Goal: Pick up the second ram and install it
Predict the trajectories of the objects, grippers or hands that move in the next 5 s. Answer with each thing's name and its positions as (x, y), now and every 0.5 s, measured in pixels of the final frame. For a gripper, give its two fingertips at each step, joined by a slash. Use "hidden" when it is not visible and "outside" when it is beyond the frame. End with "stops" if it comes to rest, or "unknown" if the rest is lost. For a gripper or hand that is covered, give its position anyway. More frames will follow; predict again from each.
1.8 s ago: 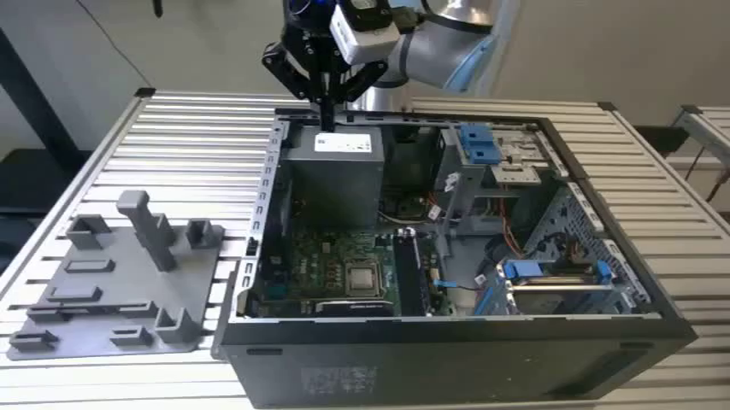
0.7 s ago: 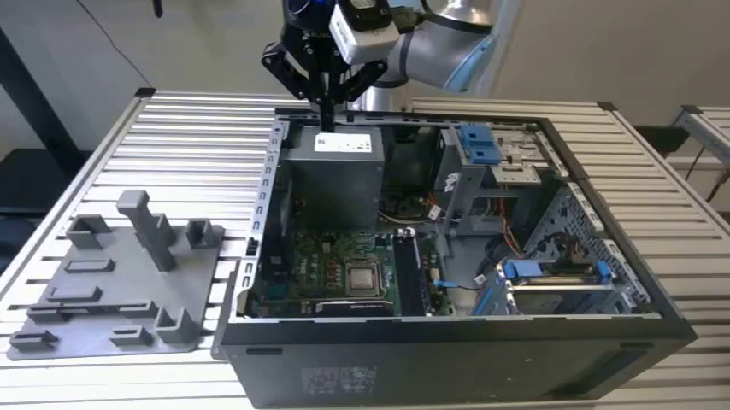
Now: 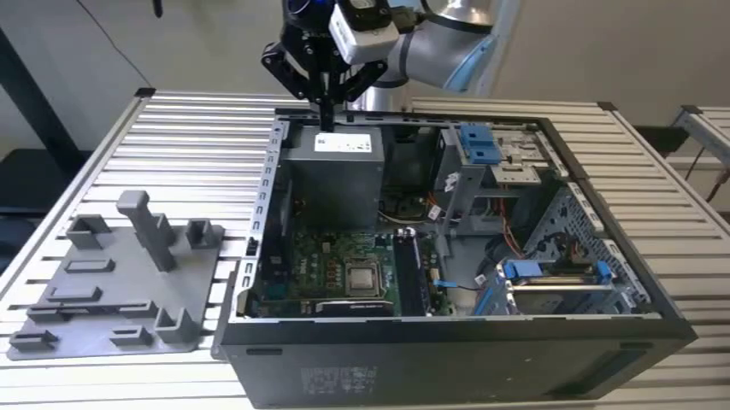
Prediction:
gripper: (328, 127)/(327, 127) (327, 127)/(326, 127) (323, 128)/(323, 127) (317, 128)/(317, 128) (309, 128)/(308, 128) (301, 128)/(301, 128) (294, 128)/(294, 128) (287, 129)/(287, 129) (280, 129)/(280, 129) (273, 129)/(272, 129) (265, 129)/(265, 129)

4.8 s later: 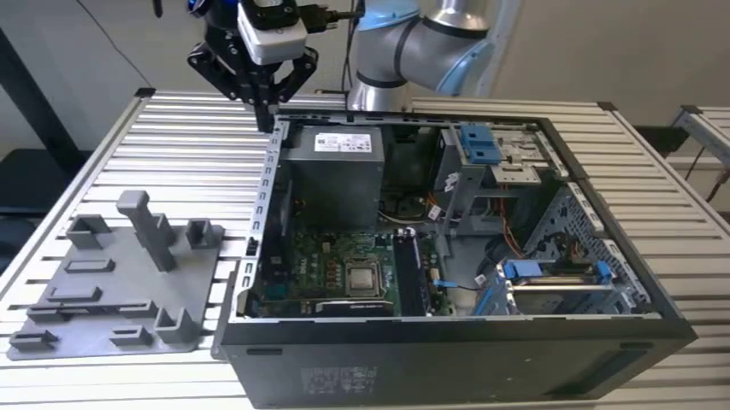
gripper: (268, 129)/(268, 129) (261, 129)/(260, 129) (253, 129)/(253, 129) (245, 130)/(245, 130) (235, 130)/(235, 130) (224, 132)/(223, 132) (212, 133)/(212, 133) (201, 133)/(201, 133) (191, 134)/(191, 134) (182, 134)/(181, 134) (173, 135)/(173, 135)

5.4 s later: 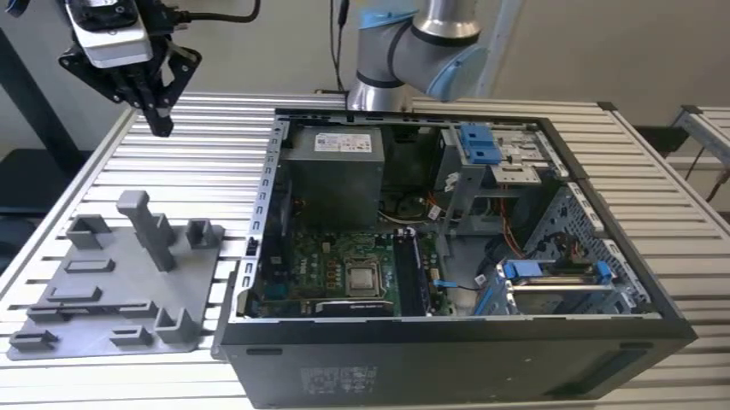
gripper: (166, 135)/(165, 135) (156, 135)/(156, 135) (147, 136)/(146, 136) (137, 137)/(136, 137) (127, 137)/(127, 137) (117, 138)/(117, 138) (108, 139)/(107, 139) (99, 139)/(98, 139) (86, 139)/(86, 139) (73, 140)/(73, 140) (67, 141)/(66, 141)

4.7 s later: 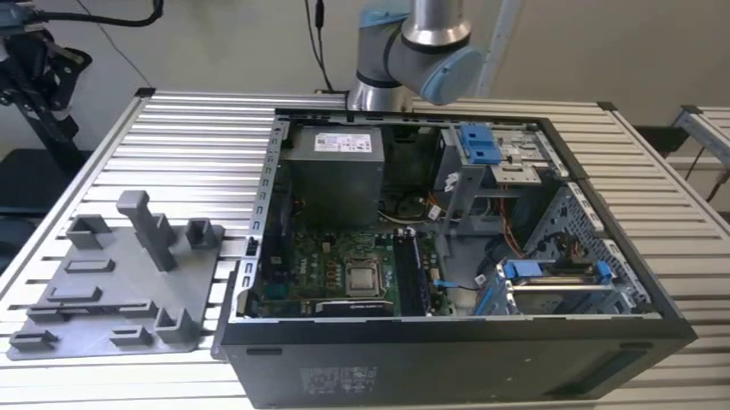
gripper: (69, 141)/(68, 141) (67, 141)/(66, 141) (65, 143)/(64, 143) (59, 152)/(58, 152) (54, 160)/(53, 160) (51, 167)/(50, 167) (46, 175)/(46, 175) (39, 188)/(39, 188) (31, 203)/(30, 203) (25, 214)/(24, 214) (20, 217)/(19, 217)

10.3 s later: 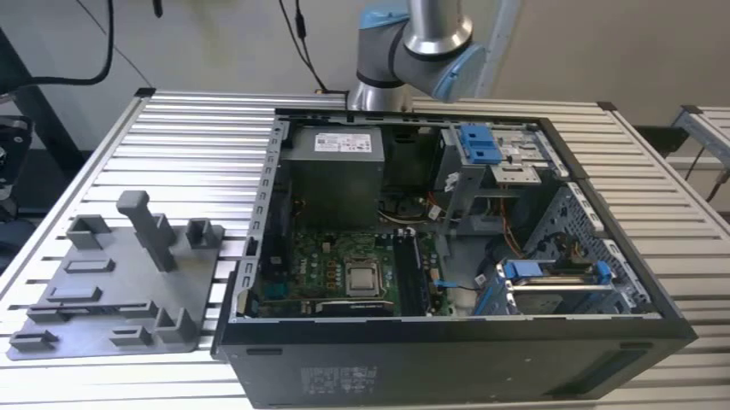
gripper: (11, 222)/(10, 222) (11, 223)/(10, 223) (11, 224)/(10, 225) (13, 226)/(12, 226) (15, 227)/(15, 228) (16, 229)/(15, 229) (15, 230)/(15, 230) (16, 231)/(15, 231) (16, 232)/(15, 233) stops

